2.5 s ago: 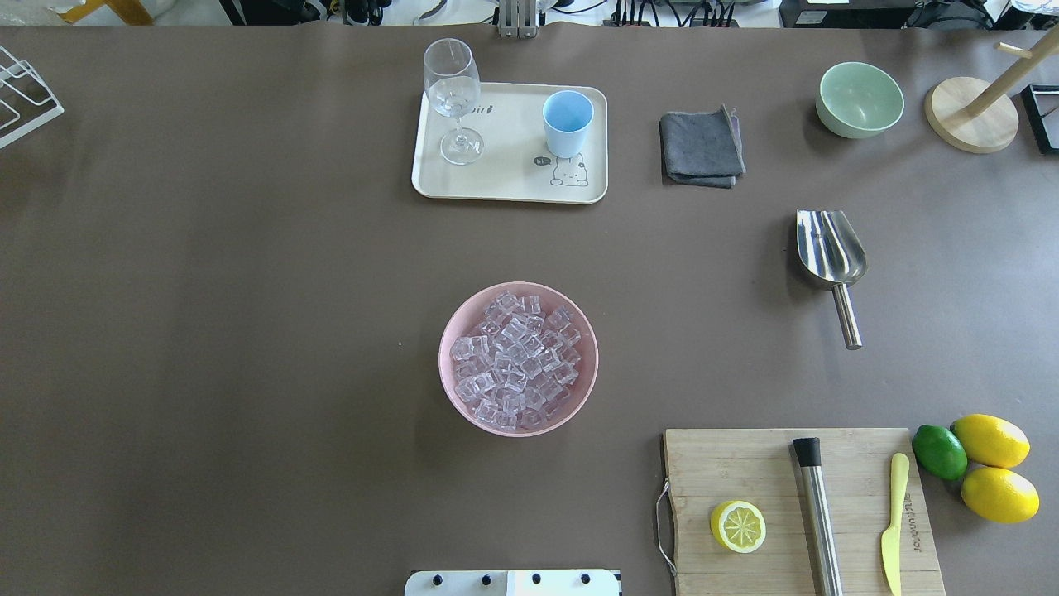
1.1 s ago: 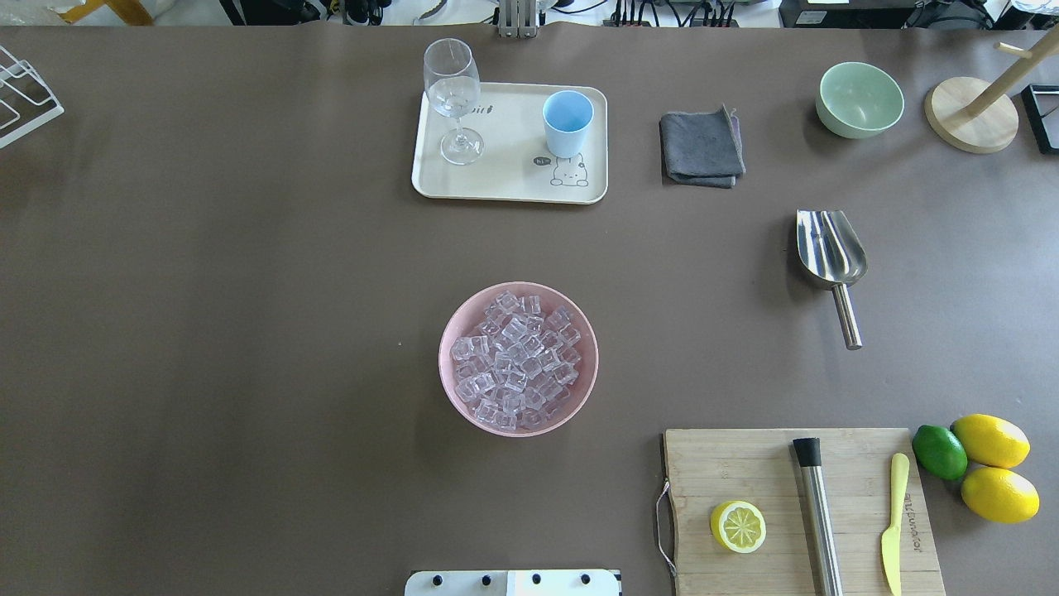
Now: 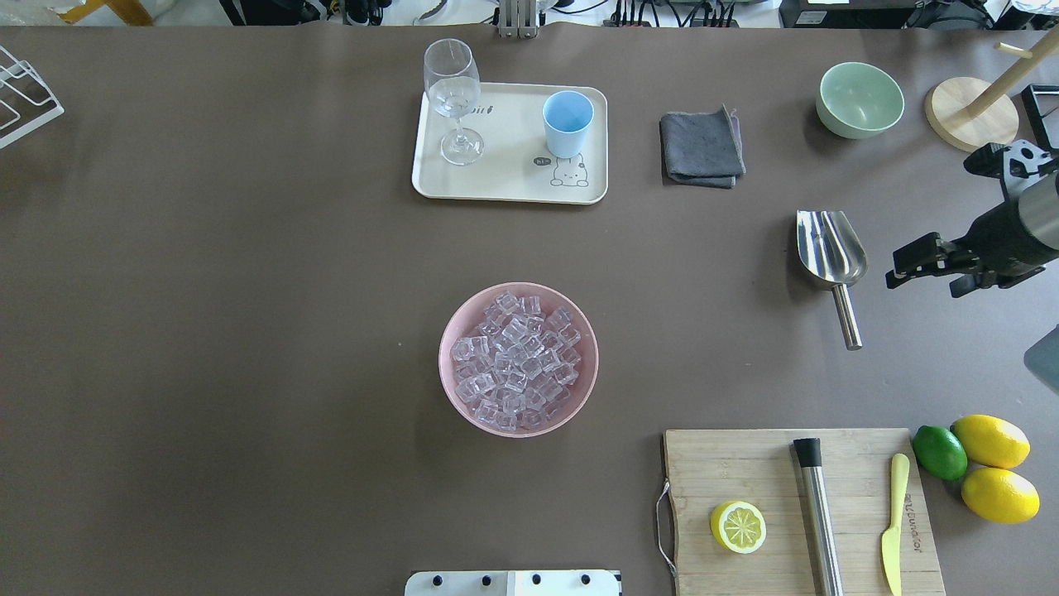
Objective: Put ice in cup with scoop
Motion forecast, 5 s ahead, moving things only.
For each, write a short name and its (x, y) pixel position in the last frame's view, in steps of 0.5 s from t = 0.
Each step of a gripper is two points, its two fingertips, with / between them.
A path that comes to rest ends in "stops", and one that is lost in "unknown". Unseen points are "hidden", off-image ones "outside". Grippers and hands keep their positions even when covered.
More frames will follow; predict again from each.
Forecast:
metal ice scoop: (832, 265) (832, 265) (832, 265) (833, 251) (835, 236) (827, 228) (793, 237) (760, 246) (729, 254) (697, 270) (665, 297)
robot's left gripper: outside outside outside/(31, 246) (103, 240)/(142, 271) (237, 294)/(260, 338) (312, 324)/(322, 379) (346, 324)/(350, 384) (376, 315)/(379, 378) (409, 328)/(407, 392) (429, 342)/(426, 405) (444, 338)/(442, 398)
robot's right gripper: (897, 278)/(956, 286) (836, 321)/(897, 324) (812, 328)/(872, 329) (813, 329)/(858, 329) (831, 330)/(845, 330) (842, 303)/(856, 300) (837, 289)/(845, 279) (848, 287)/(850, 270) (849, 274)/(846, 257) (802, 242)/(797, 226) (756, 280)/(751, 263)

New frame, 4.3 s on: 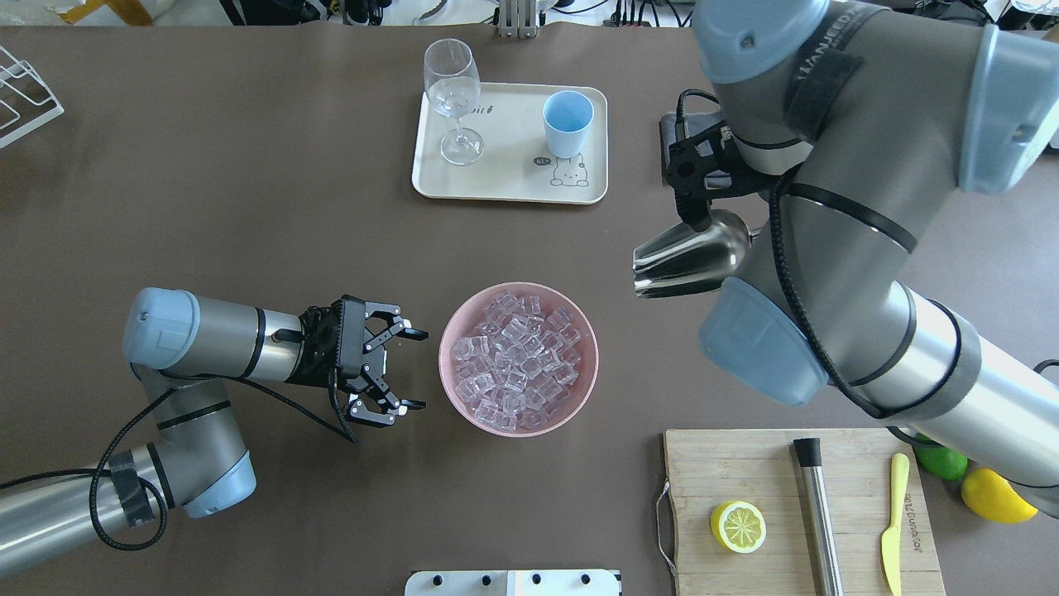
metal ice scoop: (708, 260) (672, 293) (651, 305) (631, 311) (620, 313) (611, 315) (602, 322) stops
robot's left gripper: (423, 342)/(420, 405) (439, 340)/(437, 400) (451, 338)/(450, 397) (454, 339)/(453, 399) (455, 339)/(454, 398) (455, 338)/(454, 398) (455, 339)/(454, 398) (455, 339)/(454, 399) (454, 341)/(453, 401) (454, 344)/(453, 403) (466, 338)/(466, 396)
robot's right gripper: (817, 247)/(813, 231) (770, 266)/(764, 250) (743, 296)/(738, 279) (727, 308)/(723, 291) (702, 308)/(699, 292) (686, 311)/(684, 295) (668, 319)/(667, 303) (660, 324)/(659, 308) (671, 334)/(671, 318) (673, 338)/(674, 323) (673, 343)/(675, 327)

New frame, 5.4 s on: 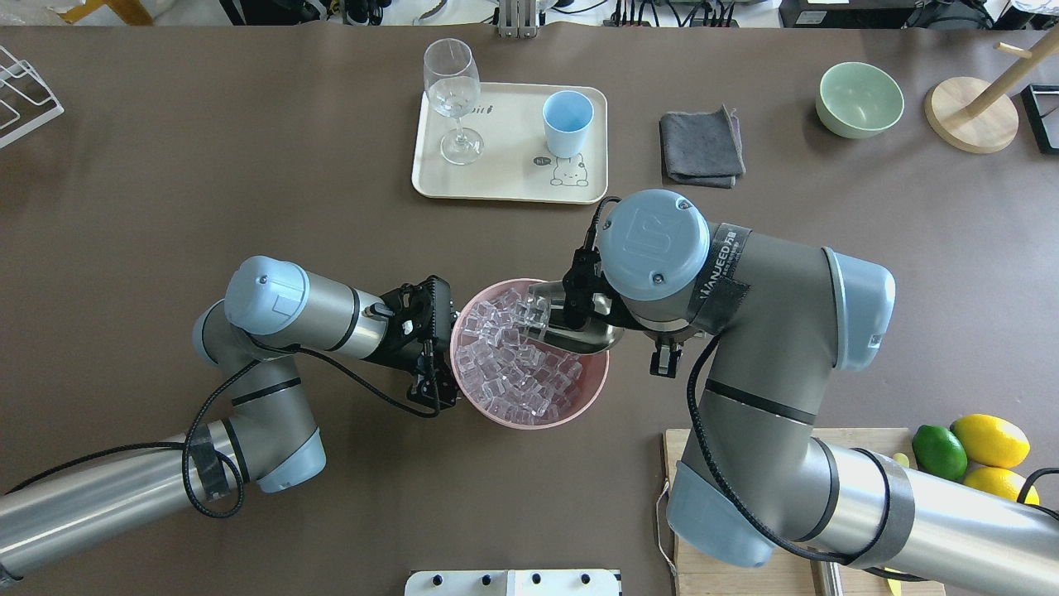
metal ice scoop: (587, 321) (575, 315) (567, 315) (560, 315) (565, 309) (577, 279) (595, 228) (614, 176) (651, 159) (660, 153) (664, 147)
small clump of clear ice cubes: (531, 310) (523, 302) (514, 300) (504, 298) (509, 285) (534, 262) (575, 231) (616, 200) (653, 182) (659, 168) (659, 156)
robot's left gripper: (465, 327)/(465, 384) (459, 319)/(458, 377) (458, 319)/(457, 377) (454, 319)/(453, 376) (449, 320)/(448, 376) (437, 323)/(436, 380) (385, 305)/(388, 363) (285, 241)/(300, 294) (173, 196)/(204, 241) (66, 193)/(109, 228) outside
robot's right gripper: (666, 341)/(669, 326) (658, 340)/(662, 325) (646, 348)/(650, 333) (637, 354)/(641, 339) (640, 358)/(645, 343) (653, 346)/(660, 331) (659, 295)/(670, 283) (654, 262)/(665, 250) (697, 246)/(709, 235) (721, 238)/(734, 231) (708, 220)/(721, 213)

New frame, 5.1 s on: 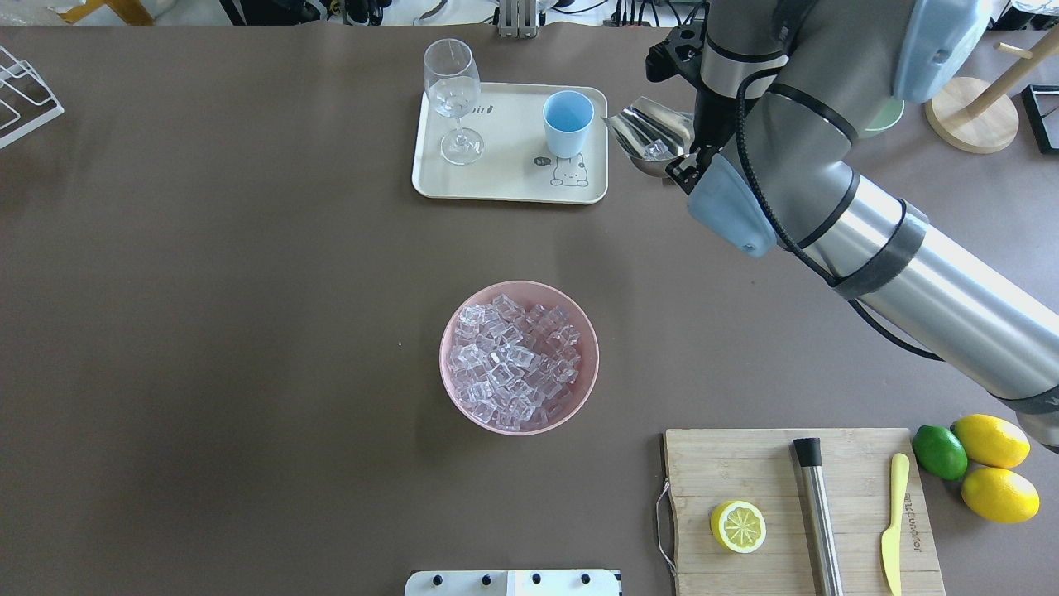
metal ice scoop: (665, 146) (658, 138) (650, 130) (646, 119) (688, 117) (738, 122) (815, 144) (902, 192) (954, 220) (963, 226) (960, 235)
robot's right gripper: (702, 215)/(715, 208) (687, 194)/(700, 186) (678, 170)/(691, 162) (671, 160)/(684, 152) (679, 156)/(692, 148) (776, 164)/(789, 156) (886, 227)/(901, 220) (961, 289)/(977, 285) (966, 295)/(982, 294) (961, 297)/(977, 297) (951, 310)/(966, 311)

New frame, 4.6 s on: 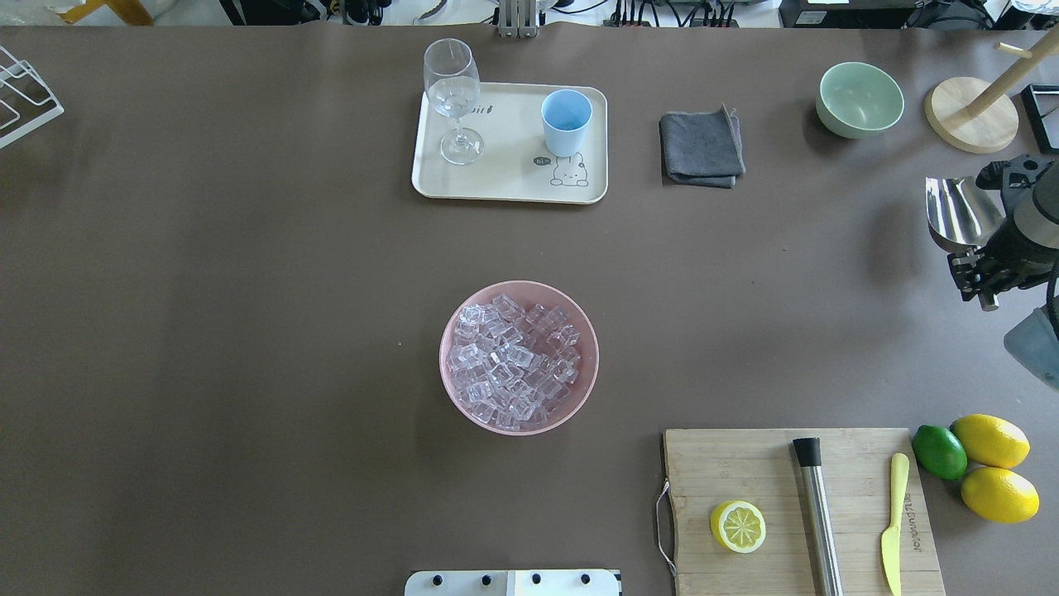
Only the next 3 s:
metal ice scoop: (963, 227) (957, 238) (945, 252) stops
robot's right gripper: (960, 299)/(976, 299) (948, 313)/(963, 313) (943, 319)/(959, 320) (917, 313)/(977, 318) (938, 270)/(1004, 276) outside outside

